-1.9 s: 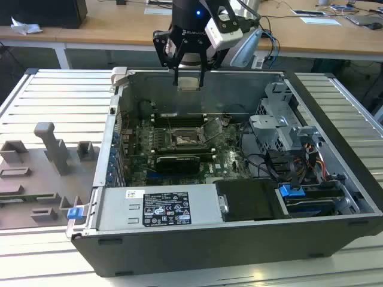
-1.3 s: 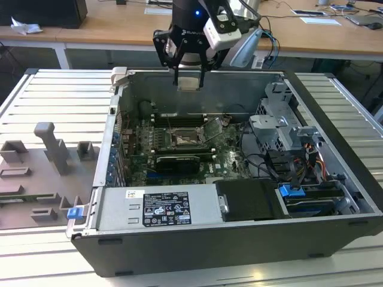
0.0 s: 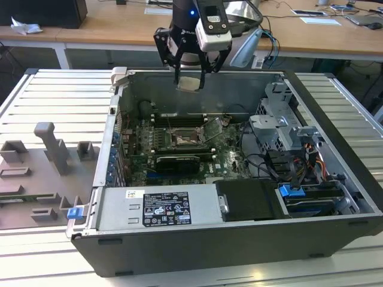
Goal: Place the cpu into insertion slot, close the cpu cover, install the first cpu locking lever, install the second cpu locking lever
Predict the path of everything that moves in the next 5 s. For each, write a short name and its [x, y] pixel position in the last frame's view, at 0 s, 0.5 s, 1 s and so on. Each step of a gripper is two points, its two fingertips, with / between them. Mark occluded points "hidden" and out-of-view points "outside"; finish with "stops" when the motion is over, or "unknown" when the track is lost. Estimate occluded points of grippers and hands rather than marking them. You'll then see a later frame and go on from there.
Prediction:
silver CPU chip: [189, 85] [189, 87] [189, 88] [189, 88] [189, 89] [189, 90] [189, 91] [190, 92] [190, 93] stops
gripper: [200, 88]/[179, 84] [200, 90]/[179, 86] [200, 91]/[180, 87] [200, 93]/[181, 87] [201, 95]/[182, 87] [200, 96]/[183, 88] [200, 98]/[185, 89] [200, 100]/[186, 90] [200, 102]/[187, 91] stops

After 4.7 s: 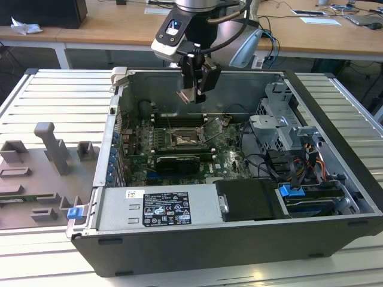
silver CPU chip: [190, 94] [190, 96] [190, 97] [190, 98] [190, 99] [190, 100] [190, 101] [190, 102] [190, 102] [190, 104] [190, 106]
gripper: [199, 103]/[189, 91] [198, 104]/[190, 92] [198, 106]/[190, 93] [198, 107]/[189, 95] [198, 108]/[190, 96] [198, 109]/[190, 97] [197, 110]/[190, 97] [197, 111]/[190, 98] [197, 112]/[191, 99] stops

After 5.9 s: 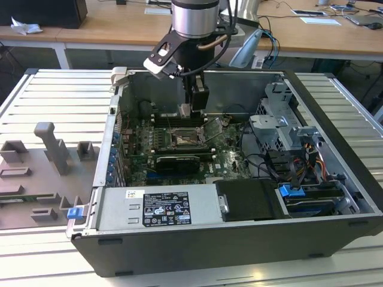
silver CPU chip: [189, 110] [189, 114] [189, 117] [189, 121] [188, 124] [188, 127] [187, 130] [187, 131] [187, 132] stops
gripper: [195, 119]/[191, 107] [194, 123]/[191, 110] [193, 127]/[191, 114] [193, 130]/[191, 118] [192, 133]/[190, 120] [192, 136]/[189, 123] [190, 139]/[188, 127] [189, 140]/[187, 128] [189, 142]/[187, 129] stops

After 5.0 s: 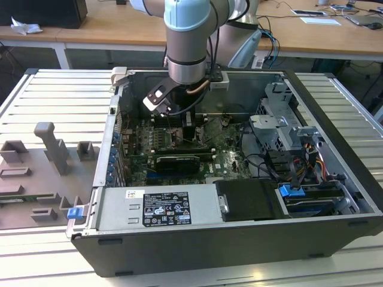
gripper: [188, 144]/[187, 132] [188, 144]/[187, 132] [188, 144]/[187, 132] [188, 145]/[187, 132] [188, 145]/[187, 131] [188, 143]/[187, 129] [188, 139]/[187, 133] [188, 135]/[188, 135] [188, 135]/[188, 134] [188, 132]/[188, 131] [191, 131]/[191, 131]

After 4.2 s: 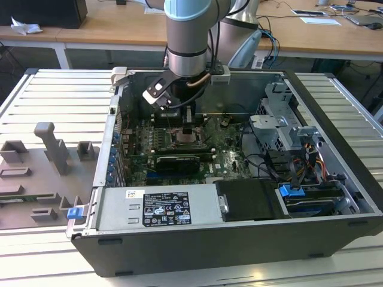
gripper: [188, 134]/[188, 134] [189, 131]/[189, 131] [192, 131]/[192, 131] [193, 130]/[193, 130] [195, 129]/[195, 129] [196, 124]/[196, 124] [197, 121]/[197, 121] [200, 120]/[200, 120] [205, 120]/[205, 119] [208, 119]/[208, 119] [211, 119]/[211, 118]

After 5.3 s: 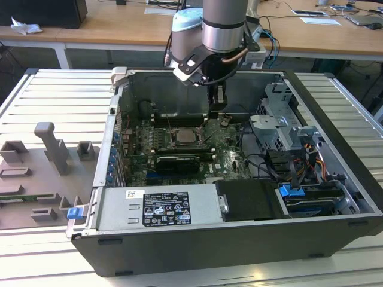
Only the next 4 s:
metal CPU socket cover: [208, 127] [208, 127] [208, 127] [208, 127] [206, 127] [203, 126] [199, 129] [193, 133] [188, 136]
gripper: [213, 119]/[213, 118] [217, 119]/[217, 118] [221, 119]/[221, 119] [224, 121]/[224, 121] [220, 123]/[220, 123] [218, 123]/[218, 123] [213, 123]/[213, 123] [208, 124]/[208, 124] [202, 125]/[202, 124]

